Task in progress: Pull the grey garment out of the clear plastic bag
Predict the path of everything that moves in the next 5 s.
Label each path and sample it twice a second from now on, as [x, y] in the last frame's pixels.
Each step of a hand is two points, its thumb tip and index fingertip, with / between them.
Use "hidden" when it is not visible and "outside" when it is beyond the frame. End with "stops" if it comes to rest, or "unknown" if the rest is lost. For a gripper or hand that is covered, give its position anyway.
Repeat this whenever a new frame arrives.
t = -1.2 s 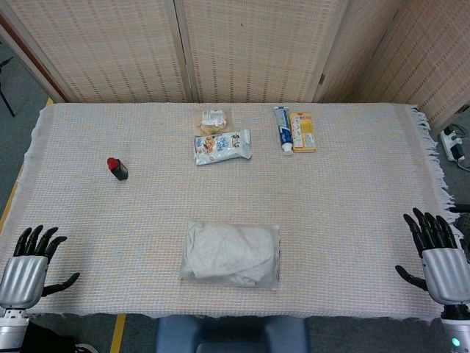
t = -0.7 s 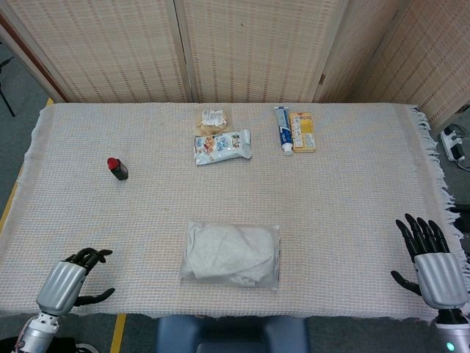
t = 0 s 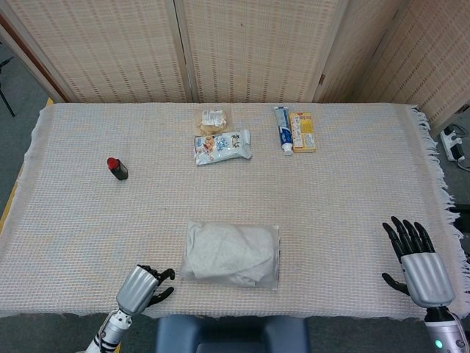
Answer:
clear plastic bag: [231, 254] [231, 254] [231, 254] [232, 254] [231, 255] [231, 256] [230, 255] [229, 254] [227, 254] [219, 252] [187, 240]
grey garment: [231, 254] [231, 254] [231, 254] [233, 253] [232, 255] [231, 255] [230, 254] [230, 253] [230, 254] [236, 255] [273, 248]
left robot hand: [173, 288]/[173, 278] [182, 283]/[183, 273] [187, 279]/[189, 271] [189, 278]/[191, 274] [189, 281]/[189, 277] [187, 282]/[188, 277] [186, 279]/[187, 275] [185, 277]/[185, 273] [181, 272]/[181, 269] [169, 261]/[169, 258] [135, 245]/[135, 241]
right robot hand: [383, 274]/[383, 224] [384, 274]/[386, 223] [385, 274]/[386, 223] [377, 274]/[376, 226] [338, 271]/[331, 239] [293, 267]/[292, 256] [279, 265]/[278, 246] [273, 268]/[274, 242] [274, 268]/[277, 252] [291, 262]/[292, 257] [337, 242]/[337, 236]

